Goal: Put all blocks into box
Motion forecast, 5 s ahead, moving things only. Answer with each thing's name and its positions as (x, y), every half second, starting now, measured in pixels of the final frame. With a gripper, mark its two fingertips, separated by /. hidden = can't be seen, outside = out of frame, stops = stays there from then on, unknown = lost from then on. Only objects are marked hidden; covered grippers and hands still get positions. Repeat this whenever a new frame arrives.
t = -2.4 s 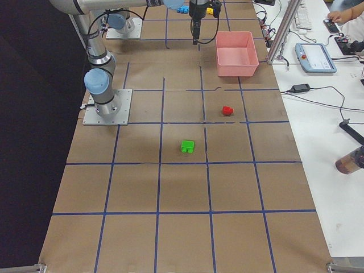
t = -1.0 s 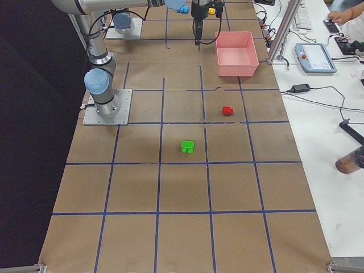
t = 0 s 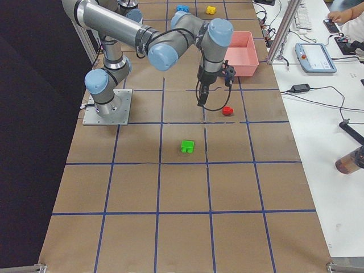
green block: (188, 147) (188, 147) (188, 147) (188, 147) (188, 147) (188, 147) (188, 147) (193, 141) (206, 127) (219, 104) (229, 64)
blue block: (183, 10) (183, 10) (183, 10) (183, 9) (184, 7) (190, 3) (202, 2) (214, 10) (226, 25) (233, 38) (231, 47)
robot's left gripper: outside outside/(183, 2) (186, 4)/(183, 9) (185, 8)/(182, 12) (186, 7)/(184, 10) (192, 1)/(190, 5) outside/(202, 3) (217, 9)/(217, 14) (233, 26)/(233, 32) (235, 31)/(235, 38) (229, 13)/(228, 21)
robot's right gripper: (203, 84)/(201, 99) (197, 114)/(195, 130) (196, 128)/(195, 144) (194, 136)/(193, 150) (191, 137)/(191, 152) (188, 139)/(187, 153) (188, 141)/(186, 153) (187, 144)/(186, 153) (200, 138)/(200, 148) (221, 102)/(222, 112) (229, 66)/(230, 74)

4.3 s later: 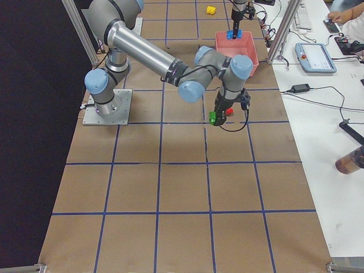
green block: (215, 118) (225, 78) (231, 55) (233, 43) (235, 49) (235, 57) (236, 65) (237, 67) hidden hidden hidden
blue block: (234, 35) (232, 44) (231, 47) (231, 47) (231, 47) (231, 47) (231, 47) (231, 47) hidden hidden (231, 47)
yellow block: (211, 10) hidden hidden hidden hidden hidden hidden hidden hidden (224, 12) (228, 23)
robot's left gripper: (235, 32)/(235, 38) (233, 20)/(232, 28) (221, 3)/(218, 10) outside/(210, 5) (210, 3)/(207, 9) (212, 5)/(209, 12) (212, 8)/(209, 14) (213, 8)/(211, 13) (217, 7)/(215, 12) (222, 9)/(220, 14) (228, 22)/(227, 27)
robot's right gripper: (215, 116)/(215, 126) (228, 77)/(229, 85) (230, 50)/(231, 58) (236, 42)/(236, 48) (235, 53)/(236, 60) (235, 50)/(235, 59) (232, 38)/(233, 47) (237, 45)/(238, 55) (241, 68)/(244, 81) (238, 87)/(240, 100) (233, 102)/(233, 114)

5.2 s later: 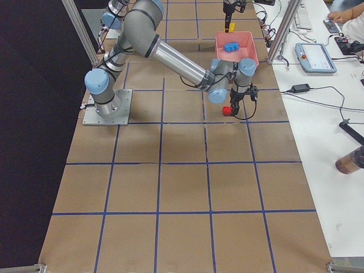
red block: (227, 111) (227, 111) (227, 111) (234, 95) (240, 77) (242, 64) (239, 55) (237, 50) hidden hidden hidden
yellow block: (230, 27) (229, 40) (227, 53) stops
robot's left gripper: (230, 29)/(229, 34) (231, 33)/(229, 41) (228, 24)/(226, 33) (218, 8)/(217, 16) outside/(210, 3) outside outside outside outside stops
robot's right gripper: (232, 104)/(232, 116) (230, 107)/(230, 118) (230, 110)/(230, 116) (233, 107)/(233, 111) (243, 84)/(244, 89) (245, 53)/(246, 57) (240, 49)/(241, 53) (238, 50)/(239, 56) (239, 44)/(240, 53) (238, 42)/(241, 52) (232, 44)/(235, 54)

